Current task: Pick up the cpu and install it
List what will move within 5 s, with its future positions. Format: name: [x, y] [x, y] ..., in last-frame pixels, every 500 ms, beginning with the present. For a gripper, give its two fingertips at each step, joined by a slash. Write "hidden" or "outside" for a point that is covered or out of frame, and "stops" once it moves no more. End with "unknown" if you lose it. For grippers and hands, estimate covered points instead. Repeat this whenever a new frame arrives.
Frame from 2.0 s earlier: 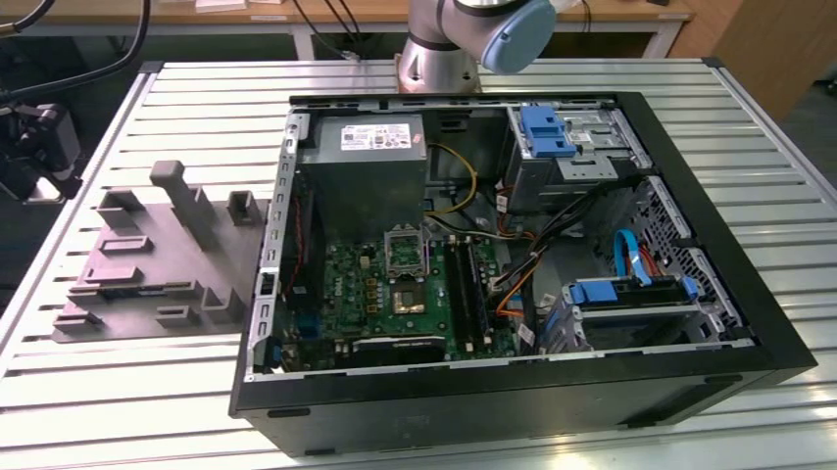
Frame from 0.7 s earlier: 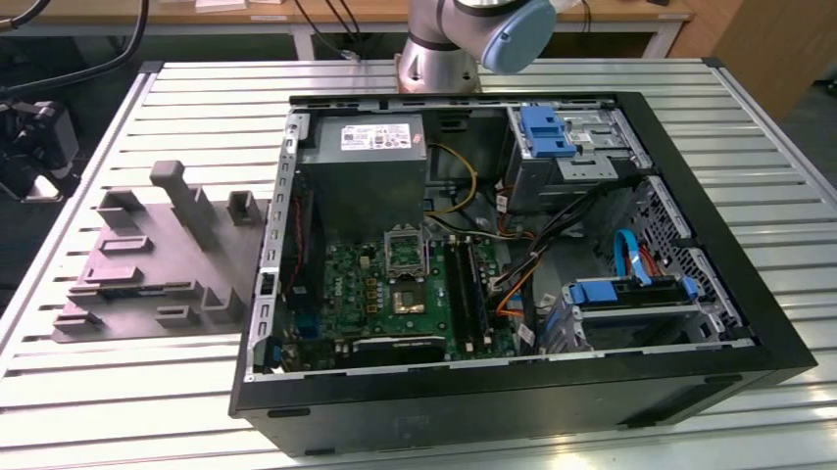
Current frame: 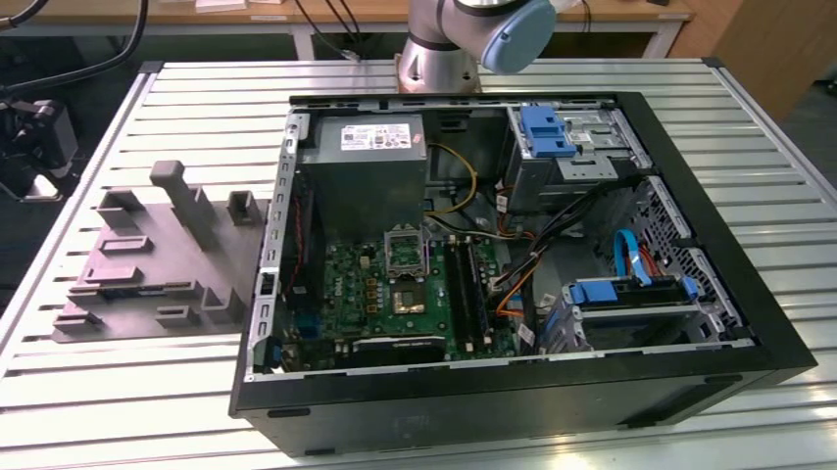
square silver CPU: [41, 189] [39, 188] [38, 186] [37, 185] [36, 185] [35, 185] [32, 181] [30, 179] [28, 177] stops
gripper: [75, 198]/[38, 200] [74, 197]/[37, 199] [73, 196]/[36, 197] [72, 195]/[35, 197] [72, 195]/[35, 197] [71, 193]/[33, 195] [68, 191]/[30, 192] [66, 189]/[28, 191] stops

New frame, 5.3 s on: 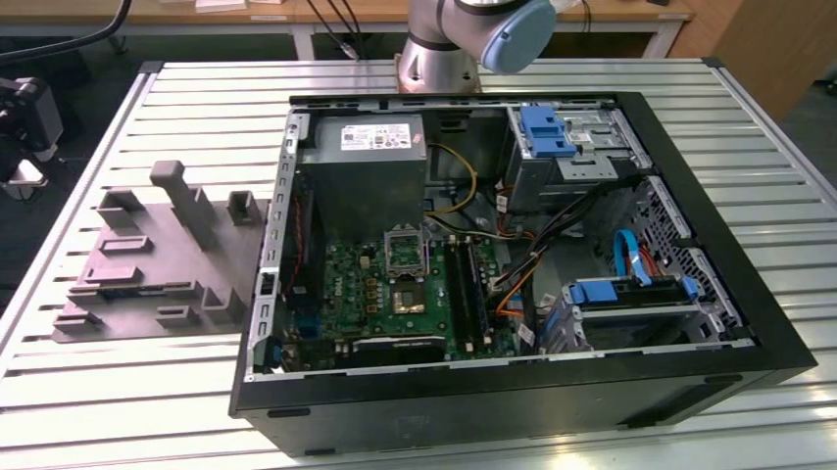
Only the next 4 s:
square silver CPU: [24, 172] [21, 170] [19, 168] [15, 164] [10, 159] [6, 155] [3, 151] [1, 145] [0, 141]
gripper: [61, 184]/[23, 186] [59, 182]/[21, 184] [57, 179]/[18, 181] [54, 176]/[15, 178] [49, 171]/[9, 172] [46, 168]/[6, 169] [42, 163]/[2, 165] [37, 158]/outside [32, 153]/outside

